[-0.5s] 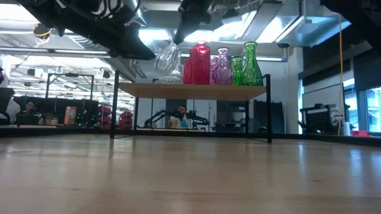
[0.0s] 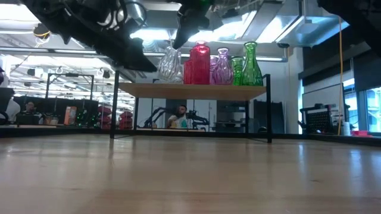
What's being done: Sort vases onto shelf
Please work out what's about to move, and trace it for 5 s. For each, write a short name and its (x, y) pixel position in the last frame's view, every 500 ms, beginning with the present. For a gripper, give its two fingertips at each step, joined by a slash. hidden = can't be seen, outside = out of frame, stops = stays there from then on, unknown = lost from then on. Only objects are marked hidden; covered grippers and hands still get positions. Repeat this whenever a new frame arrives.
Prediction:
robot's left gripper: (154, 70)/(157, 69) (155, 73)/(158, 73) (155, 73)/(159, 73) (155, 73)/(159, 72) (155, 73)/(159, 72) (155, 73)/(159, 72) (156, 73)/(159, 72) (158, 74)/(160, 72) (157, 74)/(160, 72) (136, 46)/(135, 44) (107, 36)/(107, 35)
robot's right gripper: (175, 45)/(174, 45) (175, 50)/(174, 50) (174, 51)/(173, 50) (174, 50)/(173, 49) (175, 51)/(175, 49) (178, 51)/(177, 48) (176, 48)/(175, 45) (178, 48)/(177, 45) (187, 28)/(187, 27) (235, 9)/(234, 10) (270, 22)/(268, 24)

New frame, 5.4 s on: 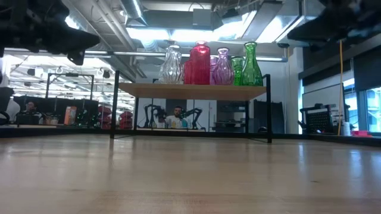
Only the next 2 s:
robot's left gripper: (99, 39)/(99, 38) (97, 49)/(96, 49) (101, 55)/(100, 55) stops
robot's right gripper: (287, 36)/(286, 37) (296, 55)/(296, 55) (299, 70)/(299, 71) (300, 79)/(300, 79) (300, 79)/(300, 79)

